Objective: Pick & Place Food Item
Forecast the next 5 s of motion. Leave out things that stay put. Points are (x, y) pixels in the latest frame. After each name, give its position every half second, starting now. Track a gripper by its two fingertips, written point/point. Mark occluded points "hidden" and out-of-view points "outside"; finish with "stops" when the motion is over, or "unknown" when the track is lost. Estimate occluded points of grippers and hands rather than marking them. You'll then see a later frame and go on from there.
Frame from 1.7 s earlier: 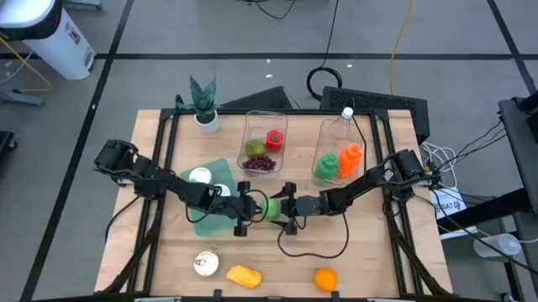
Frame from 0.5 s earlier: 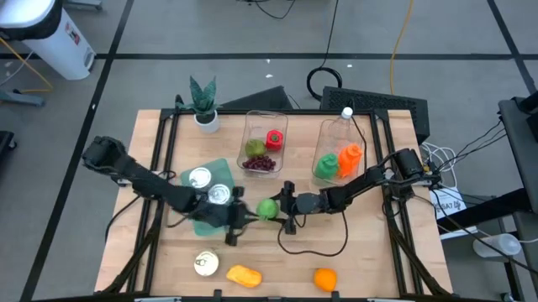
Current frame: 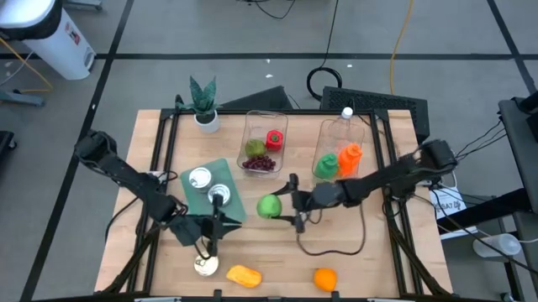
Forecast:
green apple: (269, 206) (306, 194) (333, 188) (333, 185) (304, 170) (274, 154) (267, 153) (268, 157) stops
robot's left gripper: (242, 224)/(242, 227) (243, 222)/(242, 225) (243, 222)/(242, 225) (242, 222)/(242, 225) (242, 217)/(242, 220) (232, 234)/(231, 238) (229, 231)/(228, 235) (229, 231)/(228, 235) (229, 229)/(229, 232) (230, 223)/(229, 227) (229, 223)/(229, 226)
robot's right gripper: (270, 217)/(269, 198) (311, 213)/(305, 191) (341, 198)/(337, 176) (344, 197)/(340, 176) (306, 186)/(307, 165) (271, 160)/(275, 142) (266, 157)/(270, 141) (263, 161)/(268, 141) (281, 167)/(282, 148) (314, 201)/(314, 200) (310, 202)/(310, 202)

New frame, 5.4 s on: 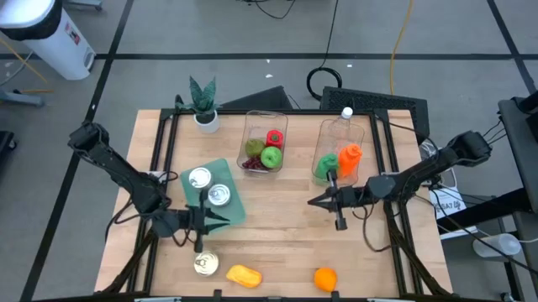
yellow papaya: (244, 275) (244, 275) (244, 275) (244, 275) (245, 274) (254, 269) (256, 268) (257, 268) (261, 256) (265, 240) (266, 235)
robot's left gripper: (230, 221)/(230, 225) (238, 217)/(238, 220) (238, 240)/(237, 243) (230, 283)/(228, 286) (234, 284)/(232, 286) (253, 258)/(252, 261) (250, 263)/(248, 266) (252, 284)/(250, 287) (258, 255)/(258, 258) (255, 240)/(254, 243) (225, 211)/(224, 215)
robot's right gripper: (309, 202)/(309, 202) (295, 208)/(295, 208) stops

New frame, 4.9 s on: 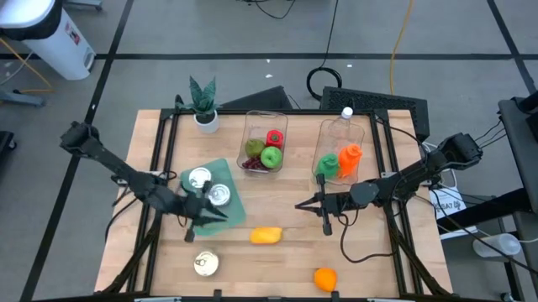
robot's left gripper: (229, 219)/(228, 222) (218, 196)/(218, 199) stops
robot's right gripper: (295, 207)/(295, 207) (295, 208)/(295, 206) (293, 209)/(292, 201) (286, 217)/(286, 200) (286, 217)/(286, 200) (287, 217)/(286, 200) (277, 228)/(277, 211) (266, 259)/(263, 237) (266, 253)/(263, 229) (267, 247)/(264, 225) (265, 246)/(263, 224)

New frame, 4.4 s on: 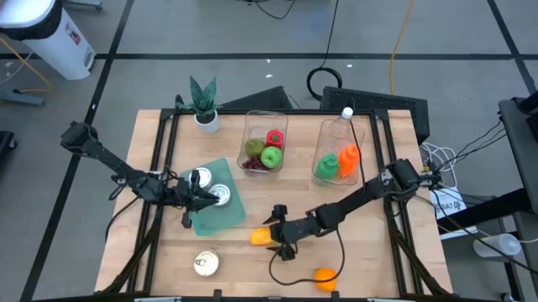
yellow papaya: (266, 237) (263, 229) (261, 222) (258, 215) (268, 149) (268, 133) (267, 130) (264, 131) (261, 131) stops
robot's right gripper: (266, 247)/(263, 224) (266, 246)/(264, 223) (263, 237)/(264, 225) (258, 224)/(257, 210) (265, 153)/(269, 140) (267, 138)/(272, 128) (263, 137)/(268, 126) (262, 139)/(270, 123) (271, 136)/(275, 121) (308, 160)/(308, 159) (303, 184)/(303, 184)

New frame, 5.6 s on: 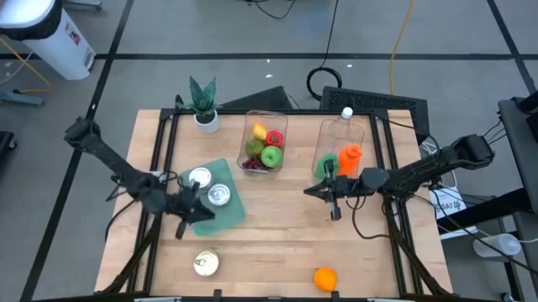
tin can with pull tab: (206, 263) (206, 263) (210, 255) (214, 247) (219, 239) (221, 236) (236, 228) (244, 223) stops
robot's left gripper: (216, 215)/(215, 218) (194, 278)/(193, 281) (197, 282)/(196, 285) (215, 267)/(214, 270) (204, 273)/(203, 275) (210, 249)/(210, 252) (230, 242)/(229, 244) (245, 225)/(245, 228) (237, 227)/(236, 230) (227, 224)/(227, 227) (215, 213)/(218, 228)

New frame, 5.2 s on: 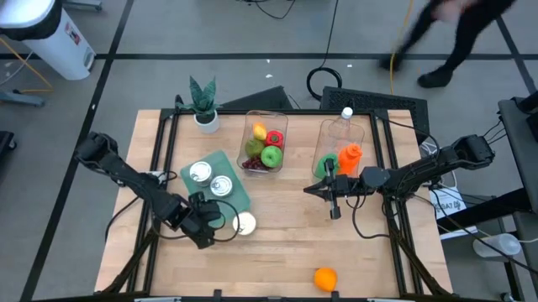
tin can with pull tab: (245, 223) (245, 223) (245, 223) (245, 223) (245, 223) (245, 223) (245, 223) (246, 221) (250, 219) (258, 222) (264, 227)
green cutting board: (215, 189) (213, 188) (210, 189) (206, 193) stops
silver-topped can: (222, 187) (220, 186) (216, 188) (213, 193) stops
robot's left gripper: (215, 214)/(218, 230) (212, 214)/(215, 225) (198, 220)/(198, 224) (190, 227)/(190, 231) (190, 229)/(190, 242) (213, 227)/(211, 243) (243, 239)/(242, 244) (248, 236)/(248, 239) (247, 220)/(247, 223) (258, 225)/(258, 228) (262, 235)/(261, 238)

